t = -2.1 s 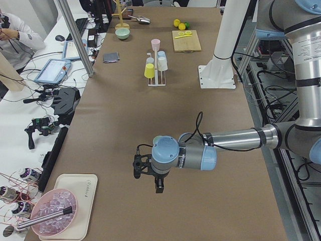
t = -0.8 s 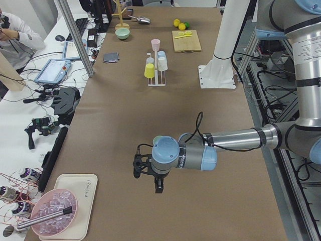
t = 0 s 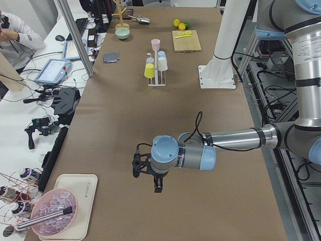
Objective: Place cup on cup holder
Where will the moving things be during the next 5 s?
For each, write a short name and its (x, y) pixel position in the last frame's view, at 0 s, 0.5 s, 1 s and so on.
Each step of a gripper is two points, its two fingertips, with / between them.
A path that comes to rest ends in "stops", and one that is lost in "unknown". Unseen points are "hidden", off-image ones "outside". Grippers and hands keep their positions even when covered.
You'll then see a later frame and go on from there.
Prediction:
robot's left gripper: (157, 187)/(157, 167) (157, 188)/(157, 168) (157, 189)/(157, 169) (138, 187)/(139, 168) (115, 188)/(118, 169) (105, 185)/(109, 168) (105, 169)/(108, 154) (107, 153)/(109, 140) (114, 147)/(114, 135) (122, 144)/(122, 132) (132, 143)/(132, 131)
robot's right gripper: (160, 3)/outside (157, 4)/outside (149, 11)/(150, 7) (140, 21)/(141, 16) (137, 31)/(138, 26) (138, 38)/(139, 33) (144, 43)/(144, 38) (148, 47)/(149, 41) (151, 48)/(152, 43) stops

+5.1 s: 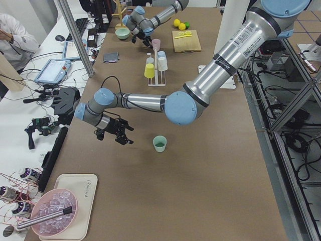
green cup: (160, 144) (160, 144) (160, 144) (160, 144) (160, 144) (160, 144) (160, 144) (160, 144) (160, 144) (160, 144) (153, 140)
pink cup: (156, 45) (156, 45) (156, 45) (157, 44) (157, 44) (158, 44) (158, 44) (157, 42) (154, 40) (151, 38) (147, 38)
robot's left gripper: (133, 143)/(134, 131) (141, 146)/(141, 134) (147, 147)/(146, 134) (150, 147)/(149, 134) (153, 149)/(152, 136) (155, 150)/(154, 137) (157, 150)/(156, 138) (160, 152)/(160, 140) (163, 152)/(163, 142) (163, 150)/(162, 141) (159, 148)/(159, 138)
robot's right gripper: (152, 48)/(153, 43) (153, 49)/(154, 44) (155, 50)/(156, 45) (157, 51)/(158, 46) (158, 50)/(158, 45) (159, 49)/(159, 45) (159, 49)/(160, 45) (160, 50)/(161, 46) (157, 48)/(159, 45) (151, 43)/(153, 40) (147, 40)/(149, 37)

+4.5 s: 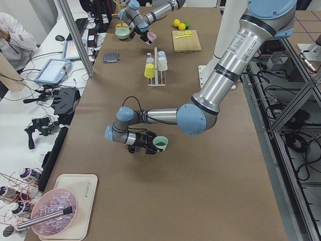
green cup: (160, 144) (153, 140) (145, 136) (136, 129) (125, 120) (113, 111) (108, 105) (105, 98) (110, 86) (115, 74) (121, 63)
pink cup: (150, 38) (147, 38) (143, 38) (140, 38) (140, 38) (139, 38) (141, 37) (142, 37) (140, 35) (137, 34) (134, 33)
robot's left gripper: (163, 150)/(162, 141) (159, 148)/(159, 138) (148, 144)/(148, 134) (134, 139)/(135, 129) (118, 131)/(119, 121) (107, 119)/(109, 108) (105, 112)/(107, 102) (104, 104)/(106, 94) (103, 88)/(106, 78) (110, 77)/(113, 67) (119, 69)/(123, 60)
robot's right gripper: (151, 43)/(153, 40) (147, 40)/(149, 37) (143, 42)/(144, 40) (140, 43)/(140, 42) (140, 43)/(140, 42) (140, 43)/(141, 41) (142, 42)/(142, 40) (144, 43)/(144, 41) (145, 43)/(144, 41) (142, 40)/(141, 38) (135, 37)/(133, 35)

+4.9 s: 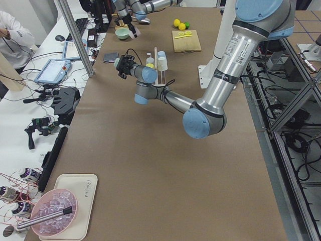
green cup: (119, 64) (132, 59) (144, 55) (152, 54) (155, 55) (158, 57) (159, 58) (158, 58) (157, 59) (157, 59) (158, 64)
pink cup: (134, 33) (131, 33) (128, 33) (128, 33) (131, 34) (133, 37) (137, 40) (141, 44) (144, 47) (143, 49) (144, 50)
robot's left gripper: (118, 70)/(122, 60) (129, 63)/(135, 55) (143, 58)/(149, 50) (150, 59)/(156, 51) (153, 61)/(158, 53) (155, 62)/(160, 54) (157, 61)/(161, 53) (155, 62)/(160, 54) (154, 63)/(158, 55) stops
robot's right gripper: (136, 38)/(134, 36) (130, 35)/(126, 33) (128, 37)/(124, 35) (129, 37)/(124, 35) (131, 39)/(125, 37) (132, 40)/(126, 39) (137, 44)/(131, 43) (145, 48)/(139, 48) (143, 49)/(137, 49) (143, 52)/(137, 52) (145, 53)/(139, 53)

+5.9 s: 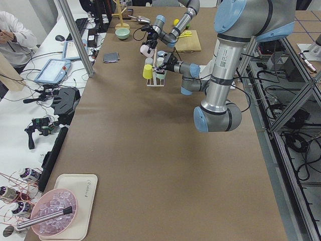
pink cup: (147, 51) (148, 54) (149, 56) stops
robot's left gripper: (152, 67)/(157, 56) (151, 66)/(156, 55) (146, 65)/(152, 54) (138, 70)/(143, 59) (126, 86)/(132, 76) (112, 102)/(118, 91) (106, 119)/(111, 106) (106, 138)/(110, 126) (110, 161)/(114, 149) (125, 184)/(130, 169) (144, 207)/(148, 189)
robot's right gripper: (147, 53)/(141, 54) (148, 52)/(140, 53) (143, 45)/(135, 46) (132, 34)/(125, 34) (123, 27)/(120, 26) (126, 23)/(124, 19) (138, 17)/(134, 10) (148, 13)/(145, 8) (154, 8)/(153, 4) (155, 7)/(155, 3) (157, 5)/(157, 2)

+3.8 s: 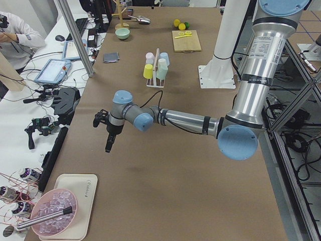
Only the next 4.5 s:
robot's left gripper: (108, 152)/(112, 140) (118, 174)/(123, 160) (135, 200)/(141, 183) (154, 212)/(157, 192) (164, 213)/(164, 193) (167, 207)/(163, 188) (166, 201)/(162, 182) (165, 200)/(161, 181) (152, 198)/(151, 179) (147, 189)/(147, 170)
robot's right gripper: (152, 9)/(151, 5) (155, 7)/(155, 4) (156, 5)/(156, 2) stops

